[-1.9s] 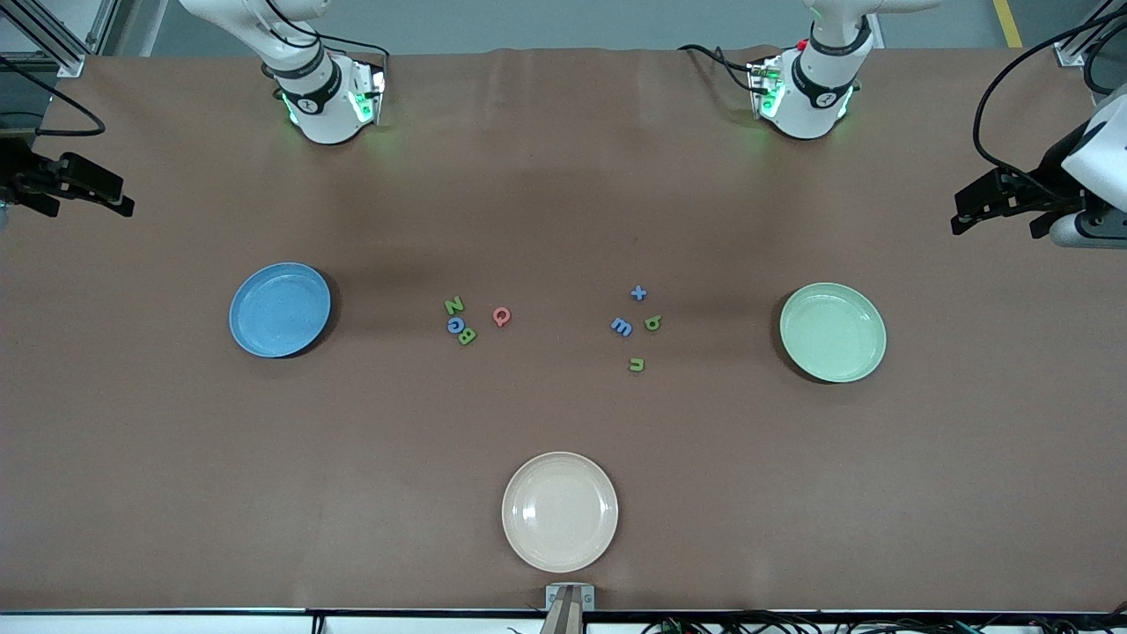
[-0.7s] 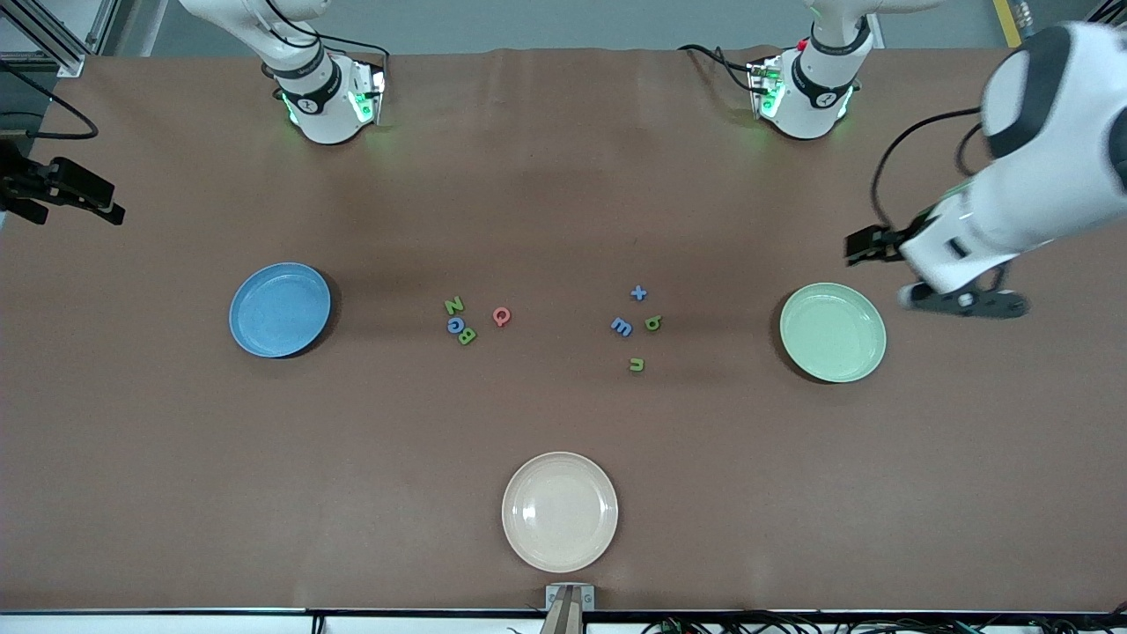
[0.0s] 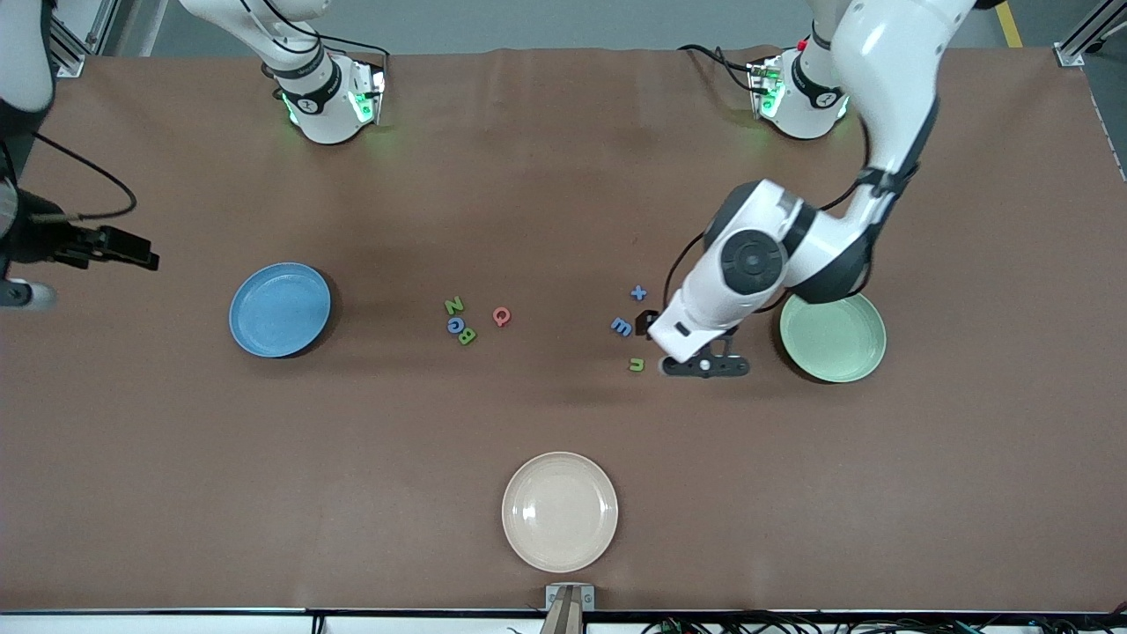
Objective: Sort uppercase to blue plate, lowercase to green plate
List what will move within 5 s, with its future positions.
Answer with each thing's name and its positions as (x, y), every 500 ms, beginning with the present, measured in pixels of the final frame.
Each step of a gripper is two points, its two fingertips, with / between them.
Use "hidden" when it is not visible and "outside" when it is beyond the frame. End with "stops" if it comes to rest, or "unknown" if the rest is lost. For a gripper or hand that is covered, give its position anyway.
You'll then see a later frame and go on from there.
robot's left gripper: (652, 334)/(702, 335) (625, 358)/(670, 355) (612, 359)/(657, 358) (620, 365)/(650, 365) (629, 368)/(643, 368) (647, 379)/(661, 379) (727, 367)/(742, 367) (784, 339)/(799, 340) (814, 330)/(828, 332) (806, 320)/(819, 322) (806, 319)/(826, 323)
robot's right gripper: (90, 261)/(154, 262) (198, 303)/(253, 298) (322, 318)/(373, 303) (378, 315)/(421, 299) (419, 316)/(455, 299) (432, 314)/(467, 297) (437, 312)/(471, 294) (440, 315)/(470, 299) (444, 312)/(457, 305) (352, 322)/(365, 311) (276, 324)/(289, 312)

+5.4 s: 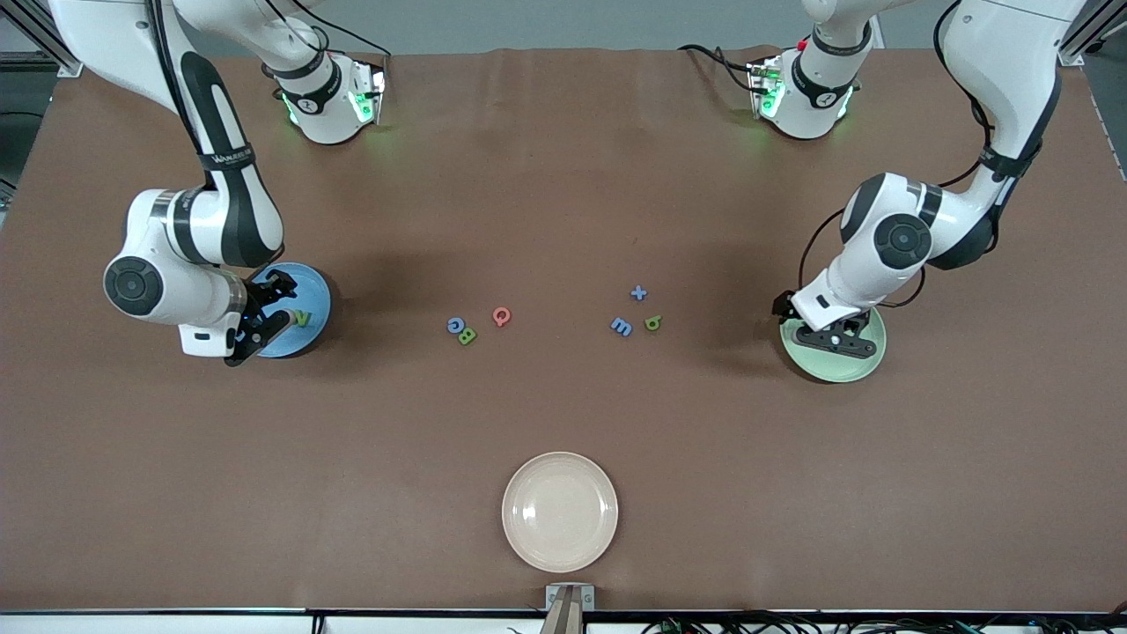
robot's left gripper: (781, 321)/(827, 331) (701, 321)/(748, 327) (640, 309)/(685, 312) (630, 320)/(672, 321) (636, 320)/(668, 320) (643, 322)/(665, 321) (657, 324)/(673, 324) (724, 330)/(741, 330) (791, 326)/(808, 328) (834, 325)/(850, 330) (831, 322)/(848, 327)
robot's right gripper: (260, 320)/(291, 294) (282, 295)/(333, 285) (333, 277)/(382, 292) (288, 290)/(331, 314) (331, 286)/(364, 323) (389, 286)/(410, 327) (420, 297)/(434, 338) (432, 310)/(441, 350) (450, 314)/(455, 351) (452, 319)/(456, 348) (455, 328)/(458, 343)

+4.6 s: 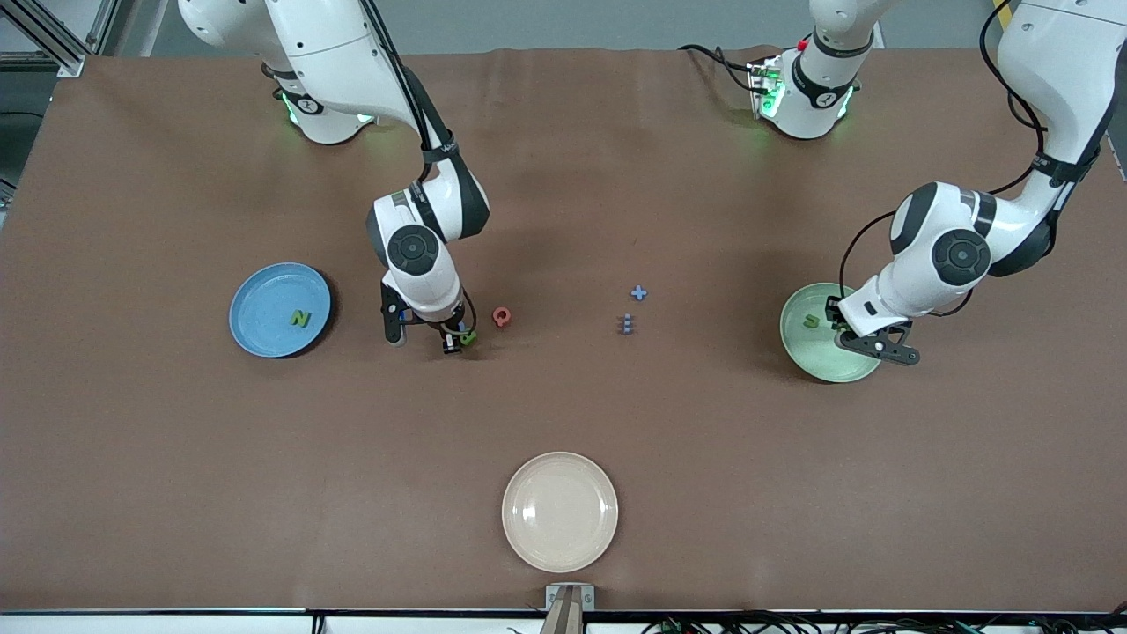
blue letter G: (456, 326) hidden hidden hidden hidden hidden hidden (268, 317) stops
robot's left gripper: (835, 325)/(852, 329) (828, 321)/(851, 328) (795, 318)/(841, 330) (699, 319)/(745, 323) (642, 320)/(686, 321) (611, 332)/(656, 331) (611, 332)/(644, 331) (628, 332)/(639, 331) (643, 336)/(648, 336) (698, 339)/(703, 339) (785, 329)/(790, 330)
robot's right gripper: (453, 321)/(457, 347) (454, 327)/(458, 342) (410, 304)/(421, 316) (298, 302)/(314, 310) (226, 299)/(244, 305) (231, 297)/(266, 309) (280, 295)/(322, 319) (348, 299)/(388, 324) (408, 305)/(448, 326) (436, 313)/(473, 335) (454, 326)/(485, 345)

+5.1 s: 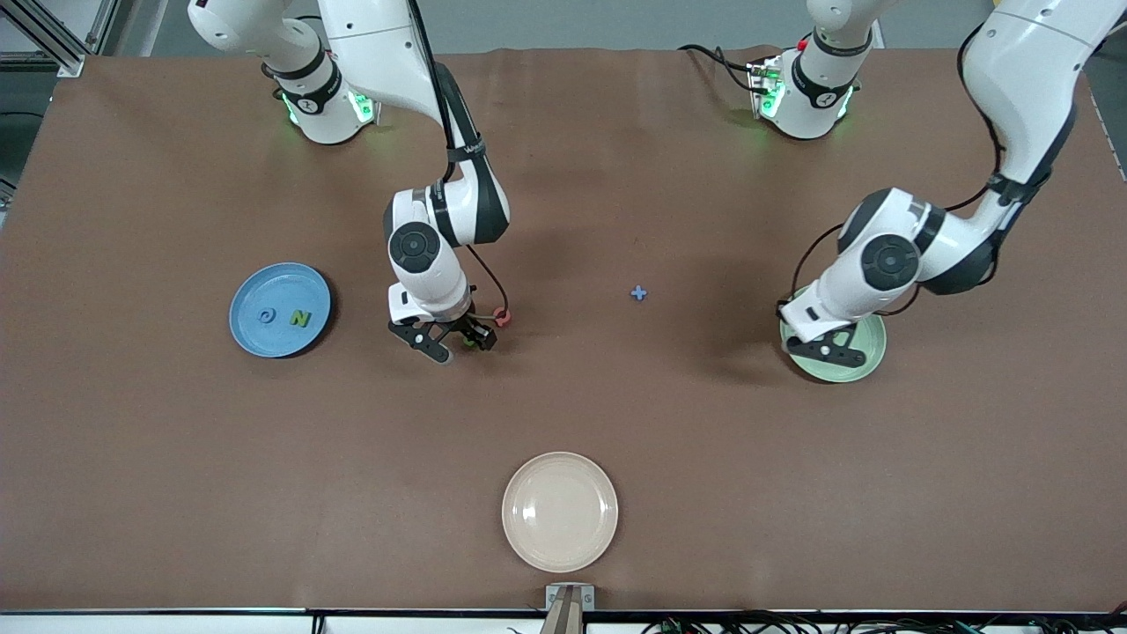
green letter B: (470, 338) (470, 338) (470, 338) hidden hidden hidden (287, 310) stops
robot's left gripper: (798, 327)/(803, 328) (851, 323)/(857, 325) (852, 327)/(857, 328) (840, 322)/(868, 333) (786, 320)/(834, 333) (702, 303)/(750, 310) (632, 288)/(678, 288) (611, 289)/(654, 287) (620, 295)/(658, 294) (626, 296)/(649, 295) (629, 296)/(644, 296)
robot's right gripper: (454, 327)/(484, 346) (460, 334)/(476, 344) (465, 335)/(475, 341) (440, 329)/(451, 336) (347, 324)/(360, 328) (277, 302)/(291, 304) (250, 292)/(289, 296) (311, 288)/(355, 299) (390, 285)/(433, 295) (443, 290)/(486, 294) (468, 305)/(511, 308)

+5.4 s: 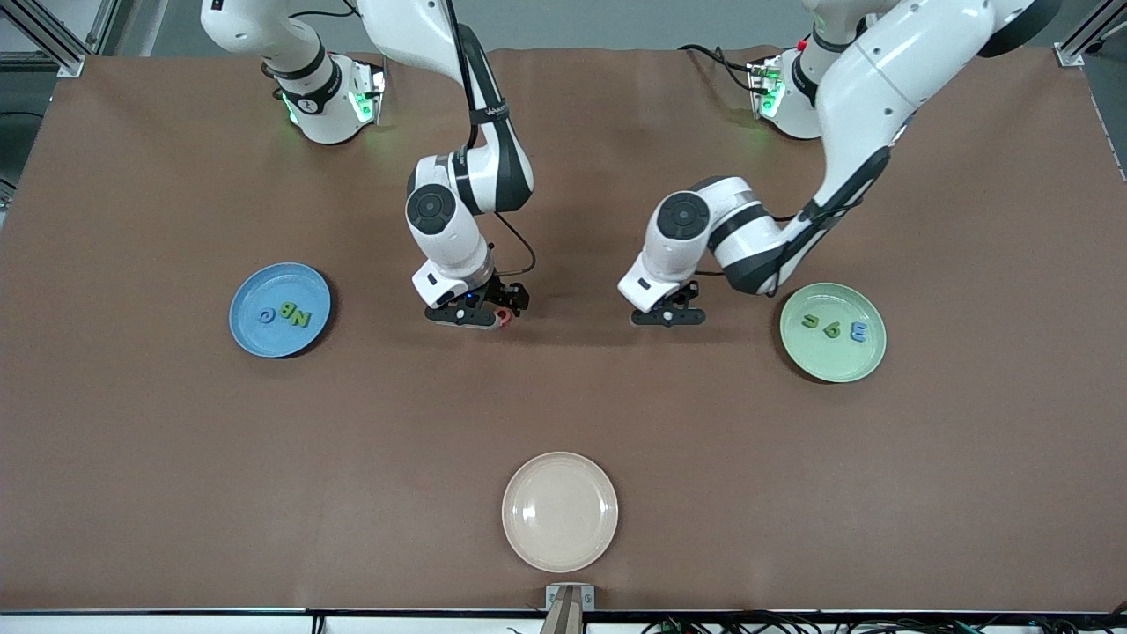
red letter Q: (502, 317) (502, 317) (502, 317) hidden hidden hidden hidden (317, 301) (310, 298) stops
robot's left gripper: (645, 306)/(661, 305) (714, 313)/(731, 316) (784, 319)/(800, 323) (822, 313)/(838, 318) (826, 307)/(842, 312) (819, 305)/(863, 319) (829, 314)/(875, 328) (838, 324)/(886, 337) (824, 321)/(871, 334) (830, 314)/(880, 327) (903, 314)/(964, 321)
robot's right gripper: (476, 308)/(518, 312) (485, 310)/(521, 316) (490, 312)/(516, 317) (491, 314)/(513, 318) (494, 315)/(510, 318) (429, 316)/(446, 317) (315, 307)/(333, 304) (288, 289)/(313, 286) (271, 290)/(317, 285) (254, 295)/(302, 290) (191, 312)/(244, 307)

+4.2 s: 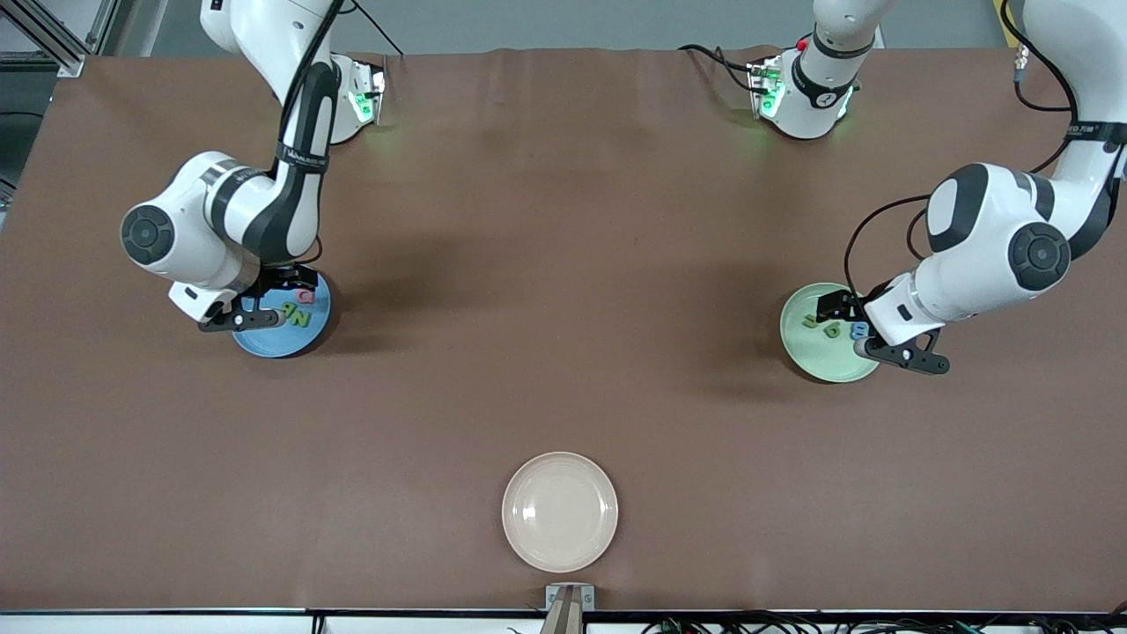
robot's left gripper: (820, 318)/(868, 331) (860, 317)/(913, 328) (920, 303)/(984, 308) (962, 274)/(1031, 278) (973, 275)/(1044, 278) (967, 268)/(1039, 271) (961, 266)/(1033, 269) (960, 265)/(1032, 269) (957, 256)/(1029, 260) (961, 238)/(1033, 241) (964, 238)/(1038, 242)
robot's right gripper: (265, 292)/(312, 287) (221, 301)/(272, 295) (186, 311)/(240, 311) (164, 311)/(225, 312) (140, 293)/(203, 295) (140, 277)/(201, 278) (127, 255)/(189, 257) (124, 255)/(186, 257) (117, 254)/(178, 257) (118, 254)/(180, 257) (108, 255)/(171, 258)

